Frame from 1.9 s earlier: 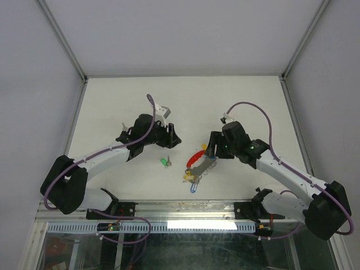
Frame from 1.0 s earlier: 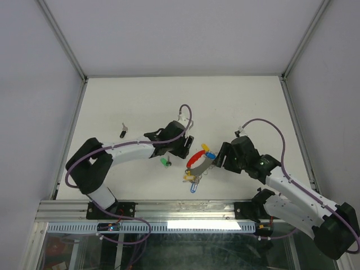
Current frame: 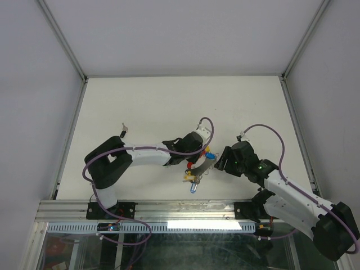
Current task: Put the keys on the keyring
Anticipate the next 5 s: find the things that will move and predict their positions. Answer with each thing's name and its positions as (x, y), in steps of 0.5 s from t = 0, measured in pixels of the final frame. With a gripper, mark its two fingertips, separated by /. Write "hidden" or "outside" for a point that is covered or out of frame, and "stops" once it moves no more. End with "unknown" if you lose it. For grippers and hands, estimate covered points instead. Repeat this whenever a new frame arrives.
large red-handled keyring with tagged keys: (199, 166) (197, 166) (195, 165) (195, 165) (195, 165) (195, 165) (195, 165) (194, 165) (193, 165) (191, 165) (188, 165)
robot's left gripper: (192, 153)/(197, 157) (179, 153)/(187, 158) (187, 148)/(193, 153) (187, 152)/(193, 156) (190, 152)/(195, 156) (190, 152)/(196, 157) (190, 153)/(195, 158) (184, 156)/(190, 161) (181, 155)/(189, 162) (181, 157)/(185, 161) (179, 157)/(183, 161)
robot's right gripper: (216, 165)/(226, 169) (216, 158)/(226, 162) (209, 153)/(213, 155) (206, 157)/(209, 159) (205, 156)/(207, 158) (205, 152)/(207, 155) (207, 152)/(211, 155) (201, 152)/(207, 149) (205, 147)/(209, 143) (208, 154)/(211, 150) (204, 164)/(206, 159)

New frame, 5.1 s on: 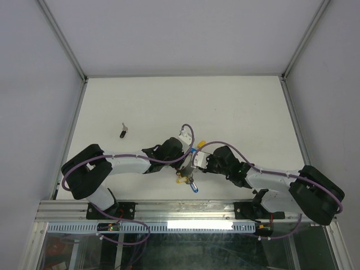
robot's right gripper: (204, 163)/(205, 158) (201, 159)/(202, 154) (201, 157)/(202, 153) (205, 153)/(208, 149) (198, 153)/(205, 151) (195, 156)/(203, 155) (196, 156)/(204, 156) (199, 155)/(205, 155) (201, 154)/(206, 155) (201, 153)/(207, 154) (201, 147)/(208, 147)

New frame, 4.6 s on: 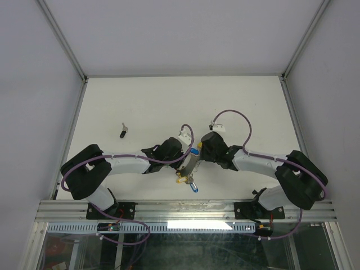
robot's left gripper: (178, 157)/(183, 161) (178, 157)/(183, 161) (178, 157)/(183, 161) (178, 157)/(183, 162) (178, 157)/(183, 162) (178, 157)/(183, 162) (178, 157)/(183, 162) (177, 157)/(182, 162) (175, 154)/(184, 162) (180, 149)/(186, 156) (188, 147)/(192, 158)
robot's right gripper: (201, 153)/(208, 154) (202, 145)/(209, 143) (202, 155)/(207, 147) (205, 163)/(206, 155) (204, 158)/(205, 152) (202, 157)/(203, 153) (201, 157)/(201, 155) (201, 156)/(201, 156) (200, 156)/(200, 156) (198, 155)/(198, 155) (199, 153)/(199, 153)

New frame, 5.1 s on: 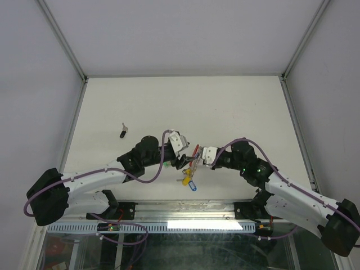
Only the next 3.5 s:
robot's left gripper: (190, 144)/(195, 157) (193, 144)/(198, 159) (195, 153)/(196, 163) (199, 156)/(199, 159) (200, 156)/(200, 160) (200, 157)/(200, 158) (196, 157)/(196, 157) (187, 156)/(187, 156)
robot's right gripper: (200, 154)/(200, 154) (203, 156)/(203, 156) (201, 158)/(201, 158) (199, 158)/(199, 158) (199, 158)/(199, 158) (200, 158)/(200, 158) (201, 159)/(202, 154) (197, 164)/(198, 159)

